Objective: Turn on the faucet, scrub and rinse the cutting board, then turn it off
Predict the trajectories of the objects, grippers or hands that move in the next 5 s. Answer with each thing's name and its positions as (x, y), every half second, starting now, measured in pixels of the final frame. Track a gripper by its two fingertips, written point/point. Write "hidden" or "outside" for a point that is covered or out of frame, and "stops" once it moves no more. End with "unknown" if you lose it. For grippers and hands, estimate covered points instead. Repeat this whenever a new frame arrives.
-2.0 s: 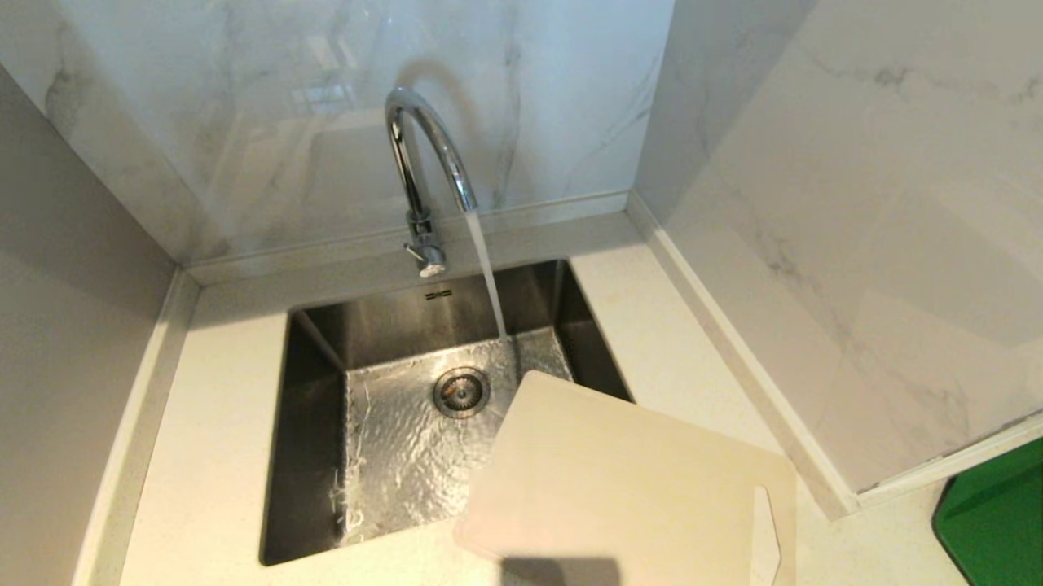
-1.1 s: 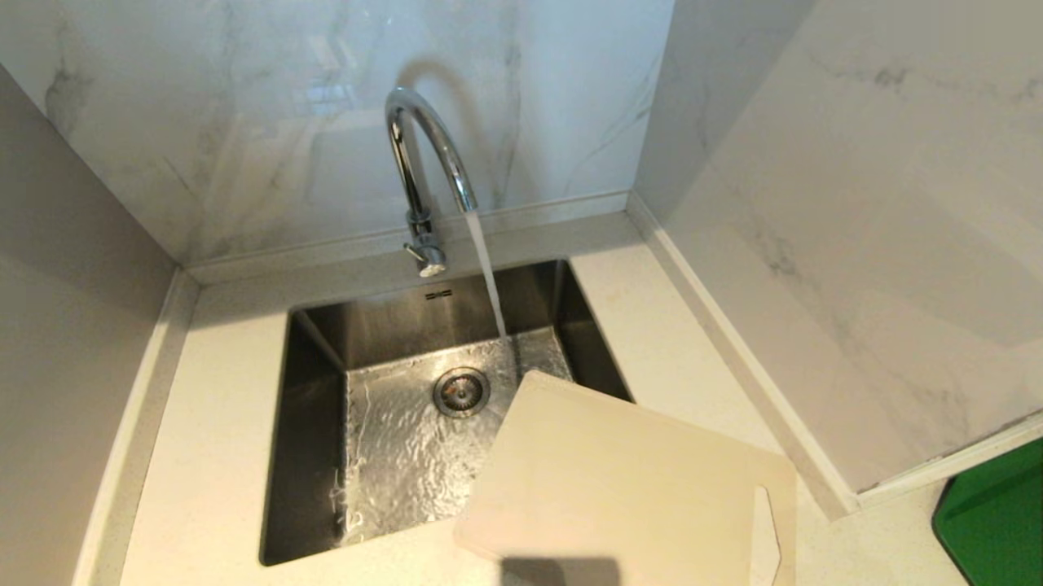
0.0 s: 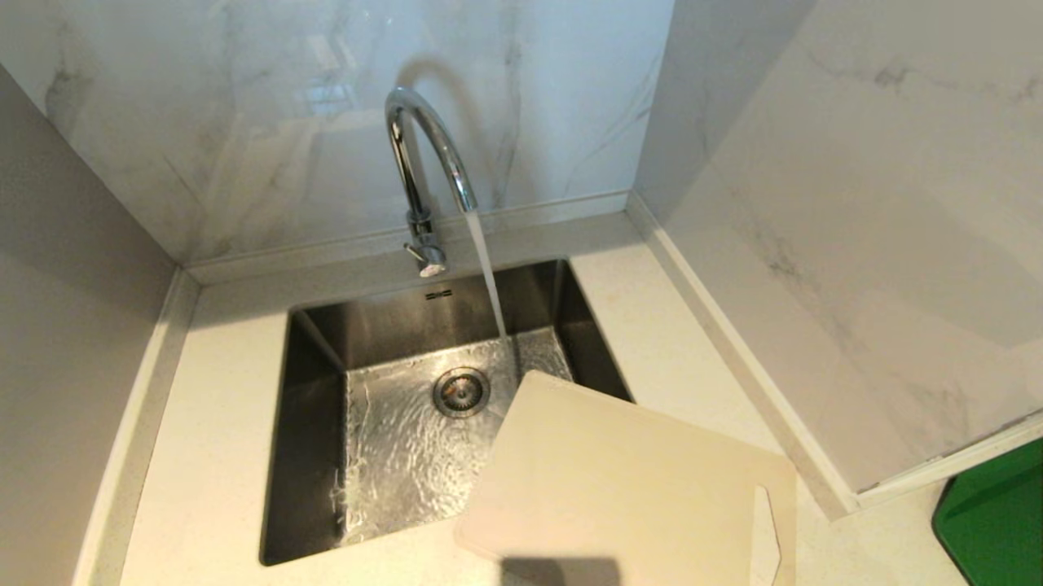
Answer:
yellow and green sponge: hidden hidden hidden (98, 426) (149, 403) (192, 395) (209, 411) stops
black robot gripper: outside outside outside (117, 461)/(112, 466) (166, 425)/(161, 430) (207, 411)/(202, 415) (224, 425)/(218, 431) (233, 399)/(219, 410) (257, 311)/(251, 316) (329, 290)/(323, 293) (375, 284)/(368, 288)

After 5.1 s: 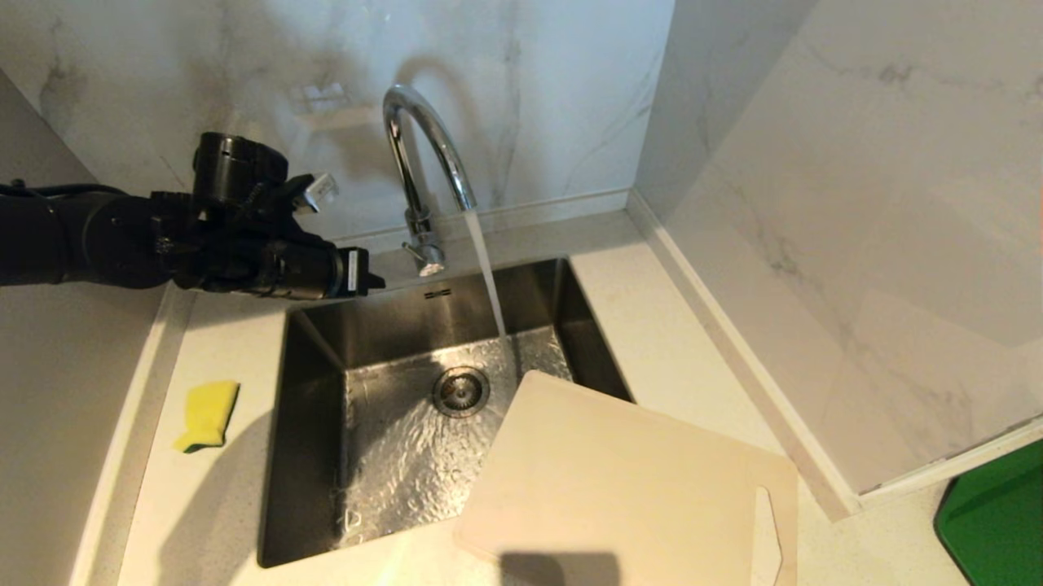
black robot gripper: (386, 283)/(380, 286) (409, 276)/(403, 280) (425, 270)/(419, 273) (423, 262)/(417, 266) (421, 252)/(415, 258) (414, 245)/(408, 252) (404, 239)/(399, 246) (405, 243)/(400, 249) (411, 251)/(406, 256) stops

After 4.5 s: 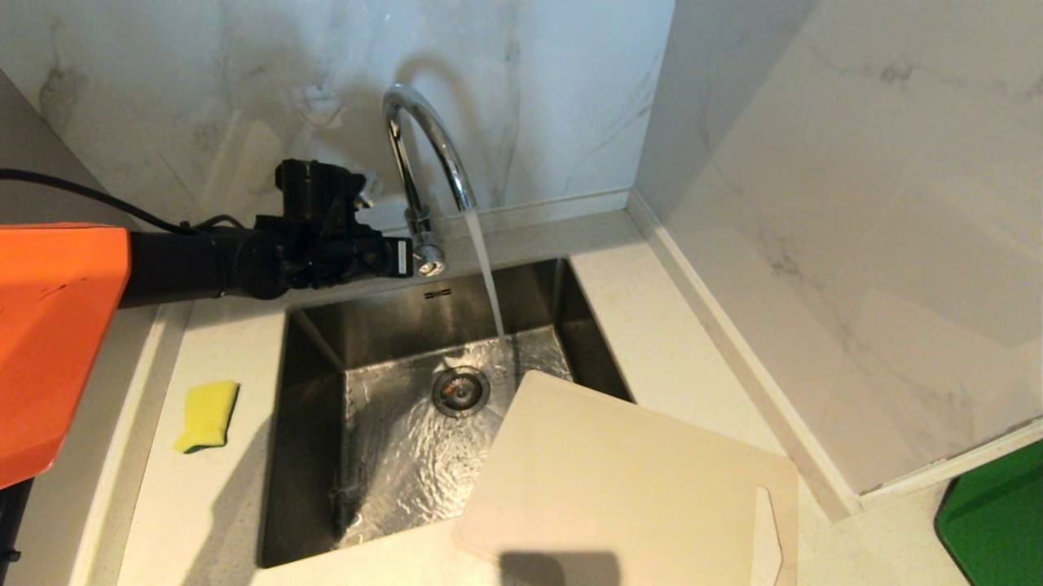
black robot gripper: (417, 259)/(412, 264) (416, 252)/(411, 258) (414, 246)/(409, 252) (365, 296)/(359, 302) (316, 346)/(310, 351) (270, 368)/(263, 373) (224, 386)/(218, 391) (183, 390)/(177, 395) (139, 391)/(134, 397) outside outside

